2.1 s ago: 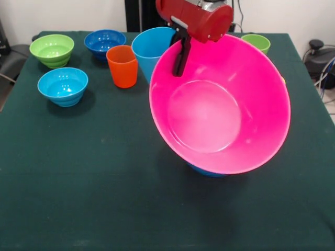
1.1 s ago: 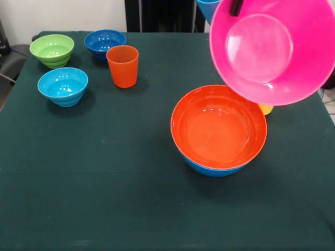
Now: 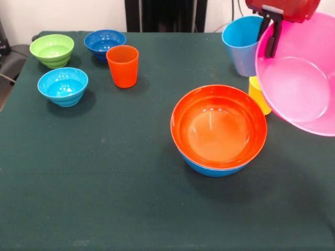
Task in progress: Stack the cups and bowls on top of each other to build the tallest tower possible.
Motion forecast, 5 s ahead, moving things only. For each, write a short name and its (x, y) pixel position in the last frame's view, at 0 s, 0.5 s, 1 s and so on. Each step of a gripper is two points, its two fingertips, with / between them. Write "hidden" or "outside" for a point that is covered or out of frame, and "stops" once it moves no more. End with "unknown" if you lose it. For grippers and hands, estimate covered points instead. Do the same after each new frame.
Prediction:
large pink bowl: (317, 74) (314, 76) (278, 83) (269, 81) (282, 80) (280, 86) (276, 86) (269, 85) (252, 83) (242, 83) (242, 84)
tall blue cup: (246, 46) (248, 51) (219, 58) (209, 59) (220, 61) (216, 67) (212, 68) (206, 67) (191, 66) (183, 67) (184, 68)
gripper: (266, 57)/(266, 57) (260, 64)/(260, 64) (224, 67)/(224, 67) (225, 67)/(225, 67) (237, 71)/(237, 71) (231, 76)/(231, 76) (229, 75)/(229, 75) (221, 73)/(221, 73) (202, 73)/(202, 73) (195, 74)/(195, 74) (201, 76)/(201, 76)

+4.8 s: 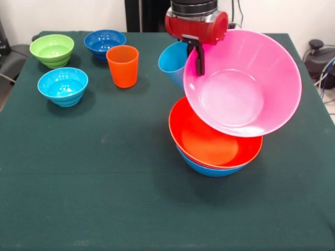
large pink bowl: (242, 83) (242, 86) (240, 86) (238, 86) (238, 86) (237, 88) (232, 99) (225, 114) (221, 121) stops
tall blue cup: (183, 67) (186, 68) (183, 68) (182, 68) (182, 68) (180, 69) (178, 75) (182, 95) (185, 108) (185, 112) (185, 115)
gripper: (196, 74)/(196, 74) (200, 76)/(200, 76) (197, 76)/(197, 76) (195, 76)/(195, 76) (195, 76)/(195, 76) (195, 75)/(195, 75) (194, 75)/(193, 75) (202, 77)/(184, 73) (203, 77)/(185, 73) (201, 77)/(183, 73) (209, 66)/(189, 63)

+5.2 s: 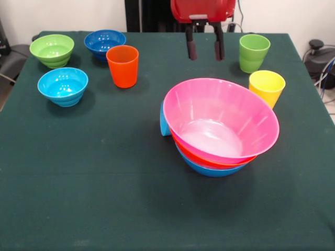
gripper: (218, 59)/(198, 58) (226, 52)/(207, 52) (232, 46)/(213, 48) (179, 44)/(160, 43) (141, 57)/(119, 55) (144, 92)/(120, 89) (130, 104)/(105, 101) (120, 111)/(96, 108) (117, 107)/(97, 106) (123, 85)/(103, 84) (130, 69)/(108, 68)

